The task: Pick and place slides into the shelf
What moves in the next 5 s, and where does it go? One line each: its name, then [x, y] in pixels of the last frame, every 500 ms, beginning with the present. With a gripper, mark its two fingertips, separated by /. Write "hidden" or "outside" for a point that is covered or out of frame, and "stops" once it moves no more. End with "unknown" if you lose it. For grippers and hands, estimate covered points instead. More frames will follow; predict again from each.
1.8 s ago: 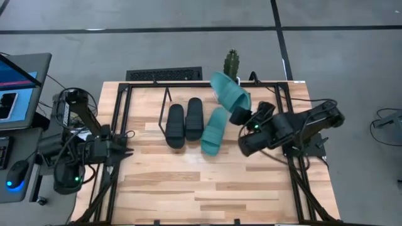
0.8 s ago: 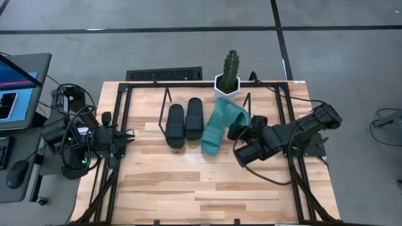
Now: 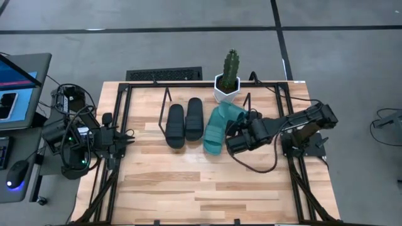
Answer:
teal slide sandal: [234, 119] [231, 124] [232, 126] [233, 125] [233, 125] [232, 125] [231, 126] [231, 129] [231, 130] stops
robot's right gripper: [243, 128]/[244, 129] [238, 142]/[241, 143] [230, 141]/[239, 144] [227, 143]/[238, 146] [225, 150]/[236, 153] [226, 146]/[236, 149] [220, 143]/[232, 145] [220, 145]/[232, 148] [221, 142]/[231, 147] [229, 142]/[241, 146] [230, 135]/[242, 137]

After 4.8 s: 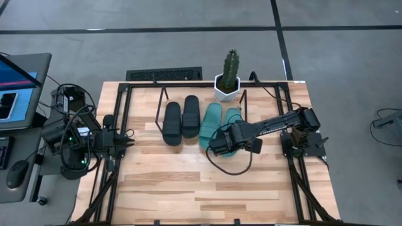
robot's left gripper: [136, 141]/[136, 144] [127, 118]/[127, 120] [127, 113]/[127, 115] [132, 125]/[132, 127] [139, 137]/[138, 138] [142, 140]/[142, 141] stops
robot's right gripper: [231, 141]/[243, 144] [230, 120]/[239, 116] [264, 102]/[265, 102] [265, 114]/[265, 114] [261, 119]/[261, 119] [259, 130]/[259, 130] stops

